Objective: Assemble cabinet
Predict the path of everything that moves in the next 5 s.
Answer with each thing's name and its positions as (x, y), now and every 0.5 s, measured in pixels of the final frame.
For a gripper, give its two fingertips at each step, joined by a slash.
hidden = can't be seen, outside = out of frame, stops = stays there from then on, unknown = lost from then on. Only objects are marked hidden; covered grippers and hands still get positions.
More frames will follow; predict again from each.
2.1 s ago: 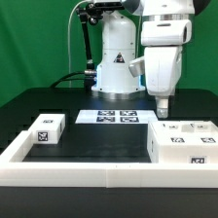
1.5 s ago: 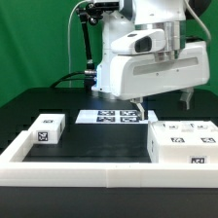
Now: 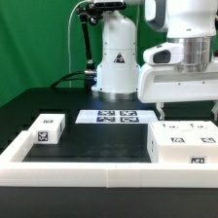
white cabinet body with two doors: (187, 143) (187, 143) (187, 143) (187, 143) (187, 143) (187, 143) (186, 143) (185, 142) (185, 141) (185, 135) (185, 133)
gripper: (168, 124)/(208, 123) (164, 132)/(203, 129) (158, 134)/(198, 133) (155, 136)/(195, 134) (152, 140)/(192, 139) (155, 141)/(195, 139) (160, 142)/(189, 141) (170, 142)/(179, 141) (175, 142)/(175, 142) (176, 122)/(176, 122) (177, 117)/(177, 117)

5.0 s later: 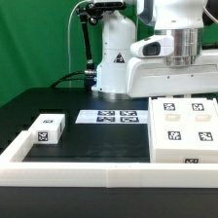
white cabinet body with two doors: (185, 133) (185, 131) (186, 132) (186, 136) (185, 141) stops
gripper: (177, 117)/(177, 117) (177, 102)/(177, 102) (177, 99)/(177, 99) (179, 90)/(179, 90) (179, 91)/(179, 91) (163, 100)/(189, 98) (155, 118)/(193, 115) (154, 123)/(191, 120) (155, 133)/(193, 131) (152, 137)/(190, 134) (156, 139)/(194, 136)

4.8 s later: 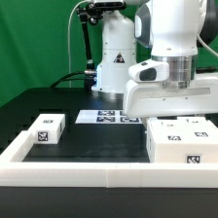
white cabinet body with two doors: (185, 141) (185, 142) (185, 142) (185, 142) (185, 142) (184, 142) (184, 141) (185, 134) (184, 129) (183, 126) (186, 115)
gripper: (153, 137)/(190, 135) (156, 141)/(194, 138) (155, 142)/(193, 139) (151, 142)/(190, 140) (155, 142)/(187, 140) (164, 141)/(175, 141) (165, 138)/(175, 137) (167, 117)/(178, 117) (166, 104)/(177, 103) (167, 100)/(178, 99) (169, 87)/(180, 87)

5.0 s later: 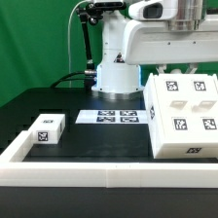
white cabinet body with two doors: (186, 115) (183, 118) (181, 119) (181, 119) (181, 122) (183, 125) stops
gripper: (169, 87)/(180, 87) (164, 85)/(176, 85) (165, 84)/(177, 84) (169, 83)/(180, 83) (170, 79)/(180, 80) (164, 80)/(186, 80) (153, 80)/(197, 80) (151, 79)/(192, 79) (142, 86)/(181, 85) (130, 91)/(169, 90) (92, 103)/(130, 101)

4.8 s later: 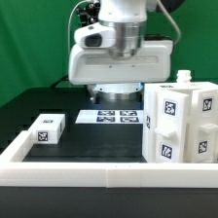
white rectangular cabinet top: (47, 128) (47, 128) (47, 128) (47, 128) (47, 128) (47, 128) (47, 128) (47, 128) (49, 123) (62, 98) (72, 81)
gripper: (103, 103)/(141, 101) (76, 102)/(115, 101) (29, 107)/(68, 108) (14, 107)/(53, 108) (29, 114)/(68, 114) (27, 119)/(65, 119) (24, 122)/(62, 121) (23, 123)/(61, 122) (30, 123)/(56, 122) (38, 106)/(64, 105) (56, 70)/(83, 68)

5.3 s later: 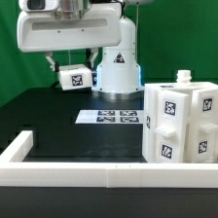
white rectangular cabinet top: (75, 77) (125, 45) (134, 50) (166, 54) (184, 62) (185, 66) (185, 69) (186, 71) (186, 71) (185, 70) (184, 70)
gripper: (56, 72)/(83, 69) (102, 37)/(132, 36) (111, 41)/(141, 42) (148, 44)/(179, 45) (166, 53)/(197, 54) (168, 53)/(200, 54) (166, 60)/(198, 61) (167, 61)/(199, 62) (167, 61)/(199, 62) (168, 60)/(202, 64) (174, 58)/(203, 65)

